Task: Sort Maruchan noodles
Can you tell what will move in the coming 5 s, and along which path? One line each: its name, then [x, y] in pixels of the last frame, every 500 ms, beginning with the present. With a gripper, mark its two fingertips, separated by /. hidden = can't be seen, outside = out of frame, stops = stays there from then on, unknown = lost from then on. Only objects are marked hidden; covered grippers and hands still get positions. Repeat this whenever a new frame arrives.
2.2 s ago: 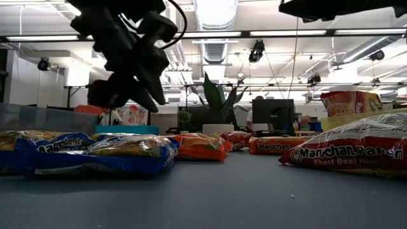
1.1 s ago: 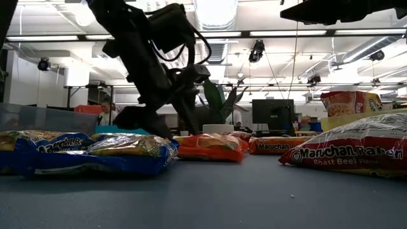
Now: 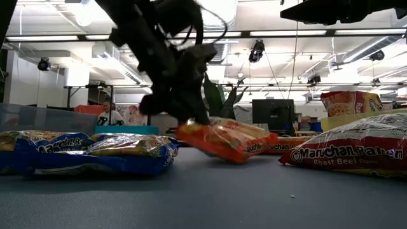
orange ramen packet: [226, 139] [216, 130] [183, 85] [153, 57] [140, 70] [127, 84] [123, 93] [133, 86] [153, 60] [185, 22] [200, 17]
robot's left gripper: [200, 126]/[205, 123] [199, 104]/[199, 104] [171, 60]/[171, 60] [147, 35]/[147, 35] [125, 39]/[125, 39] [118, 65]/[118, 65] [120, 80]/[120, 80] [123, 81]/[123, 81] [143, 45]/[143, 45] [168, 10]/[168, 10] [178, 9]/[178, 9]
robot's right gripper: [281, 14]/[280, 14] [281, 14]/[280, 14] [281, 14]/[280, 14] [280, 14]/[280, 14] [280, 15]/[280, 15] [280, 15]/[280, 15] [280, 15]/[280, 15] [280, 15]/[280, 15] [280, 15]/[280, 15] outside [250, 3]/[249, 10]

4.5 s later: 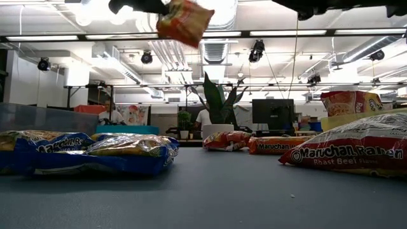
orange ramen packet: [185, 22] [200, 17] [215, 13] [218, 15] [218, 18] [221, 32] [224, 43] [224, 43] [224, 43] [222, 46] [199, 59]
robot's left gripper: [168, 10]/[168, 10] [178, 9]/[178, 9] [194, 5]/[194, 5] [195, 9]/[195, 9] [194, 12]/[197, 10] [185, 32]/[193, 25] [194, 13]/[200, 3] [220, 27]/[227, 22] [220, 29]/[225, 26] [220, 29]/[224, 27] [194, 44]/[199, 44]
robot's right gripper: outside [250, 3]/[249, 10] [233, 21]/[235, 36] [229, 21]/[230, 30] [226, 23]/[226, 27] [231, 40]/[230, 42] [238, 52]/[236, 53] [238, 52]/[236, 54] [238, 53]/[236, 54] [238, 49]/[236, 52] [251, 41]/[247, 50]

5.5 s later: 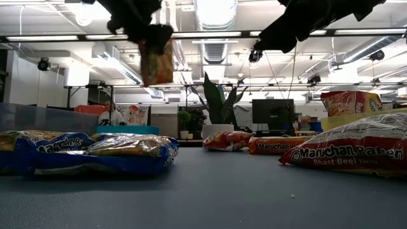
orange ramen packet: [157, 60] [139, 84] [120, 107] [113, 114] [110, 119] [109, 123] [107, 123] [103, 123] stops
robot's left gripper: [154, 52]/[160, 54] [123, 92]/[129, 93] [116, 105]/[122, 105] [109, 112]/[115, 113] [107, 117]/[113, 118] [103, 123]/[112, 125] [95, 121]/[108, 125] [91, 117]/[104, 122] [91, 110]/[104, 115] [101, 94]/[113, 98] [130, 72]/[140, 69]

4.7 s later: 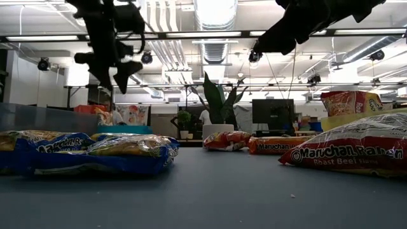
robot's left gripper: [112, 89]/[124, 92] [133, 55]/[141, 50] [136, 54]/[135, 55] [120, 54]/[120, 54] [110, 41]/[110, 41] [112, 40]/[112, 40] [112, 40]/[112, 40] [112, 40]/[112, 40] [113, 43]/[113, 43] [114, 55]/[114, 55] [123, 57]/[123, 57]
robot's right gripper: [258, 41]/[254, 50] [258, 40]/[254, 50] [239, 51]/[238, 62] [207, 47]/[209, 50] [171, 78]/[171, 78] [164, 118]/[164, 118] [154, 134]/[154, 134] [163, 145]/[163, 145] [174, 123]/[174, 123] [206, 110]/[206, 110] [207, 91]/[207, 91]

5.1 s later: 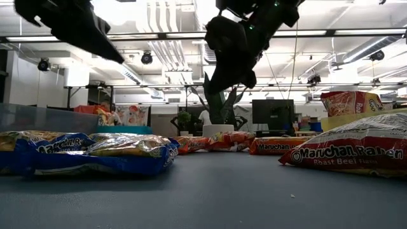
blue soy sauce ramen packet: [121, 145] [121, 145] [121, 145] [121, 145] [121, 145] [121, 145] [123, 142] [147, 134] [168, 125] [181, 117] [184, 140]
robot's left gripper: [122, 63]/[122, 63] [114, 101]/[114, 101] [135, 94]/[136, 92] [140, 111]/[139, 112] [140, 121]/[141, 121] [136, 137]/[137, 138] [140, 145]/[142, 145] [154, 132]/[154, 132] [177, 99]/[177, 99] [185, 86]/[185, 86] [181, 89]/[183, 89]
robot's right gripper: [209, 94]/[209, 94] [214, 100]/[215, 102] [217, 80]/[217, 81] [237, 21]/[237, 21] [263, 15]/[262, 16] [266, 15]/[265, 16] [265, 16]/[264, 17] [265, 16]/[264, 17] [265, 12]/[264, 12] stops

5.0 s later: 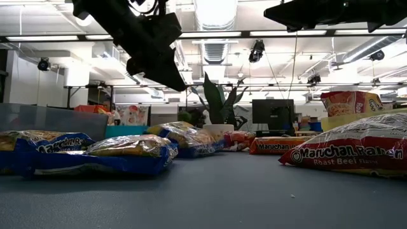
blue soy sauce ramen packet: [184, 140] [184, 140] [184, 140] [185, 140] [188, 138] [191, 138] [191, 138] [192, 138] [191, 138] [185, 137] [177, 131]
blue soy sauce ramen packet: [97, 156] [97, 156] [97, 156] [97, 156] [99, 157] [105, 158] stops
robot's left gripper: [181, 89]/[183, 89] [171, 109]/[173, 108] [160, 114]/[159, 116] [156, 126]/[157, 127] [152, 149]/[153, 150] [157, 150]/[158, 151] [159, 149]/[160, 150] [163, 146]/[164, 147] [166, 143]/[167, 144] [167, 143]/[168, 144] [162, 97]/[164, 98]
robot's right gripper: [265, 12]/[264, 13] [256, 16]/[255, 18] [237, 55]/[239, 61] [211, 91]/[219, 99] [204, 114]/[215, 123] [199, 111]/[210, 123] [196, 115]/[207, 128] [192, 111]/[201, 125] [189, 123]/[198, 135] [185, 125]/[191, 134] [185, 111]/[186, 113]

